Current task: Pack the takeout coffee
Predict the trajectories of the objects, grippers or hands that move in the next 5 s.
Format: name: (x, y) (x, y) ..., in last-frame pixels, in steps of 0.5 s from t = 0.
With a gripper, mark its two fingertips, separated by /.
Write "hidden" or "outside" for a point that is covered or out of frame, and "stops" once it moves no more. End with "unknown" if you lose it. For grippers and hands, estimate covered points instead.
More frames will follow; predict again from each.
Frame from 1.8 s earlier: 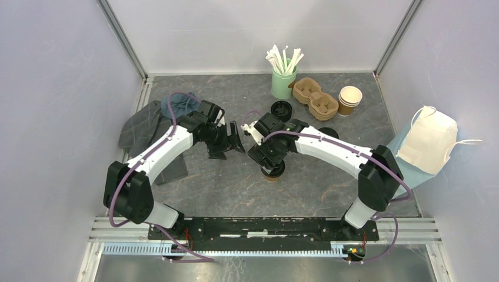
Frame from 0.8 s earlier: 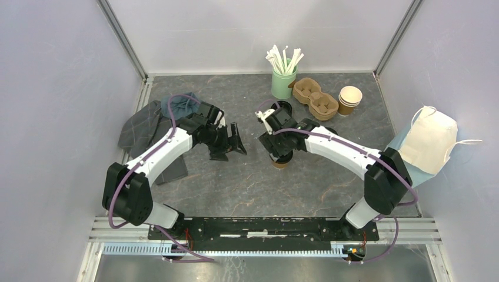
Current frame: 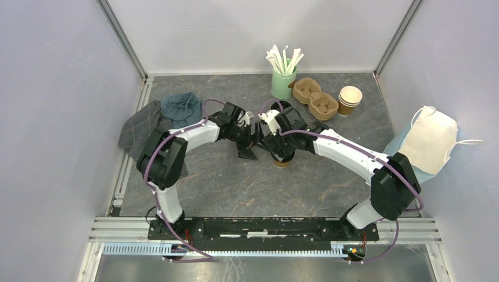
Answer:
brown coffee cup with black lid: (282, 156) (282, 156) (282, 156) (282, 156) (291, 153) (303, 149) stops
robot's left gripper: (257, 159)/(271, 151) (259, 156)/(272, 150) (259, 157)/(272, 152) (258, 156)/(272, 151) (255, 154)/(271, 148) (235, 132)/(251, 124) (235, 134)/(250, 127) (230, 136)/(246, 129) (230, 133)/(246, 126) (235, 134)/(252, 130) (233, 135)/(251, 132)
robot's right gripper: (275, 156)/(286, 145) (274, 157)/(286, 144) (276, 155)/(290, 142) (275, 154)/(289, 142) (279, 154)/(291, 144) (299, 150)/(314, 142) (299, 148)/(317, 139) (308, 120)/(331, 111) (393, 94)/(423, 101) (412, 109)/(437, 119) (406, 93)/(433, 104)

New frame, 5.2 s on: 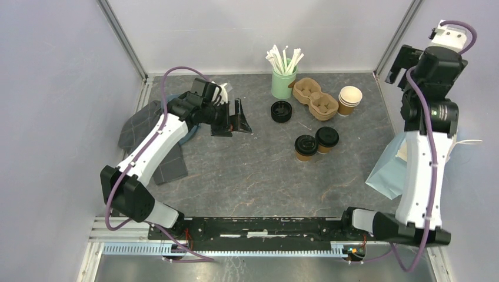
brown cardboard cup carrier: (315, 98) (315, 98) (315, 98) (315, 98) (315, 98) (316, 98) (318, 97) (317, 90) (312, 84) (271, 104) (261, 113)
robot's left gripper: (233, 135)/(251, 132) (230, 138)/(248, 135) (227, 138)/(246, 134) (228, 138)/(247, 135) (228, 139)/(247, 135) (226, 138)/(245, 135) (225, 138)/(244, 136) (225, 137)/(244, 135) (225, 135)/(244, 132) (222, 111)/(231, 97) (229, 114)/(233, 104)
robot's right gripper: (399, 69)/(431, 78) (311, 91)/(329, 87) (309, 96)/(321, 95) (310, 100)/(319, 100) (309, 104)/(314, 104) (314, 101)/(315, 101) (317, 100)/(317, 100) (313, 95)/(313, 95) (316, 93)/(316, 93) (276, 122)/(276, 122) (270, 126)/(270, 126)

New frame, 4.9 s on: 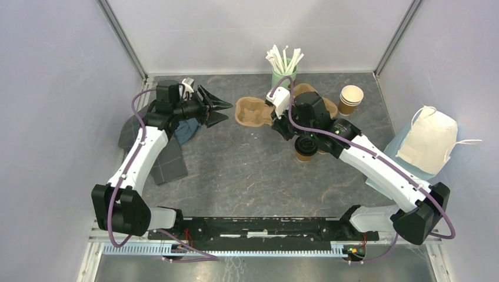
brown cardboard cup carrier: (262, 112) (257, 114) (248, 116) (239, 118) (240, 122) (242, 128) (237, 133) (225, 138) (206, 141) (195, 138) (195, 139)
light blue paper bag with white handles: (415, 153) (415, 153) (415, 153) (415, 153) (415, 153) (415, 153) (414, 136) (388, 86) (309, 77) (276, 113) (262, 131)
robot's left gripper: (228, 116)/(232, 105) (233, 110)/(235, 104) (235, 109)/(235, 109) (216, 103)/(216, 103) (226, 112)/(226, 112) (224, 112)/(224, 112) (213, 122)/(213, 122) (206, 125)/(206, 125) (179, 136)/(179, 136) (162, 134)/(162, 134) (164, 138)/(164, 138)
robot's right gripper: (272, 126)/(272, 126) (267, 127)/(267, 127) (268, 128)/(268, 128) (311, 109)/(336, 101) (401, 109)/(430, 111) (417, 110)/(444, 119) (444, 103)/(444, 103) (434, 5)/(434, 5) (310, 22)/(310, 22) (251, 74)/(251, 74) (252, 149)/(252, 149)

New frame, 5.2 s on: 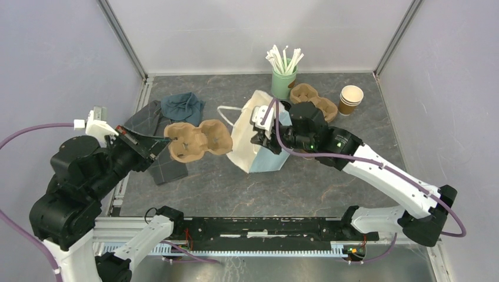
brown cardboard cup carrier: (198, 140) (200, 136) (211, 136) (217, 128) (218, 112) (229, 124) (234, 119) (244, 123) (248, 124) (252, 126) (259, 129)
light blue paper bag with white handles: (260, 134) (257, 146) (255, 145) (255, 144) (254, 143) (254, 143) (254, 143) (255, 144) (256, 145) (257, 145) (261, 144)
robot's left gripper: (170, 137)/(170, 137) (172, 133)/(172, 133) (185, 131)/(185, 131) (189, 123)/(189, 123) (191, 106)/(191, 106) (201, 117)/(201, 117) (207, 113)/(207, 113) (217, 115)/(217, 115) (222, 116)/(222, 116) (225, 116)/(225, 116) (235, 122)/(235, 122)
robot's right gripper: (251, 140)/(251, 140) (243, 136)/(243, 136) (244, 148)/(255, 134) (282, 110)/(305, 99) (283, 123)/(300, 115) (282, 122)/(293, 117) (283, 119)/(285, 118) (281, 120)/(288, 117) (281, 115)/(292, 109) (282, 116)/(285, 115) (294, 124)/(294, 124)

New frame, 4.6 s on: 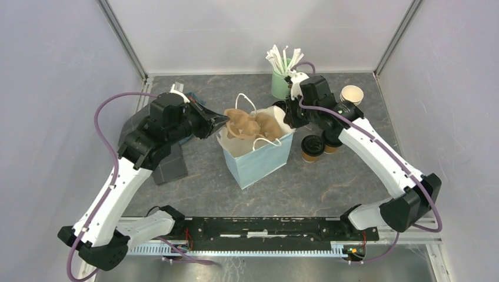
brown cardboard cup carrier: (253, 126) (260, 130) (267, 130) (265, 138) (262, 146) (260, 149) (257, 136) (256, 129) hidden hidden hidden
light blue paper bag with white handles: (257, 145) (263, 143) (265, 144) (264, 144) (263, 144) (263, 142) (261, 127) (263, 126) (267, 135) stops
robot's left gripper: (228, 118)/(228, 118) (238, 122)/(238, 122) (247, 122)/(247, 122) (252, 125)/(252, 125) (232, 135)/(249, 120) (217, 143)/(236, 132) (231, 129)/(231, 129) (220, 108)/(220, 108) (202, 134)/(224, 125) (221, 130)/(240, 121) (221, 123)/(236, 116)
robot's right gripper: (285, 119)/(285, 119) (293, 123)/(293, 123) (295, 126)/(295, 126) (295, 126)/(295, 126) (295, 127)/(295, 127) (291, 129)/(295, 129) (294, 118)/(294, 118) (292, 100)/(292, 100) (285, 125)/(302, 121) (285, 125)/(300, 122) (280, 119)/(297, 116)

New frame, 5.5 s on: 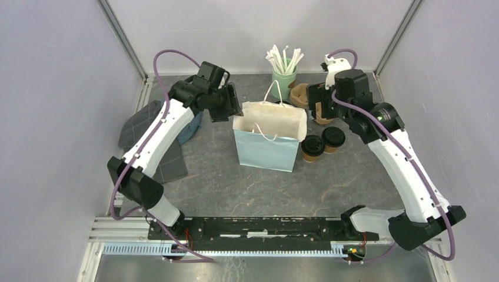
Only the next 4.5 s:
brown coffee cup with black lid: (312, 148) (312, 148) (312, 148) (312, 148) (313, 148) (314, 139) (307, 115) (283, 110) (253, 140) (246, 143)
light blue paper bag with white handles: (268, 136) (262, 132) (255, 128) (255, 128) (255, 128) (255, 128) (253, 125) (246, 124) (243, 128) (243, 134)
robot's left gripper: (229, 119)/(242, 114) (231, 115)/(232, 115) (223, 118)/(223, 118) (223, 118)/(223, 118) (223, 118)/(223, 118) (220, 119)/(226, 117) (225, 112)/(225, 112) (214, 109)/(214, 109) (214, 122)/(214, 122) (214, 129)/(214, 129)
robot's right gripper: (308, 107)/(332, 101) (317, 134)/(336, 132) (303, 142)/(322, 137) (304, 145)/(323, 140) (305, 145)/(323, 140) (307, 143)/(321, 138) (317, 111)/(335, 104) (287, 116)/(299, 101) (259, 151)/(263, 130) (255, 153)/(255, 132)

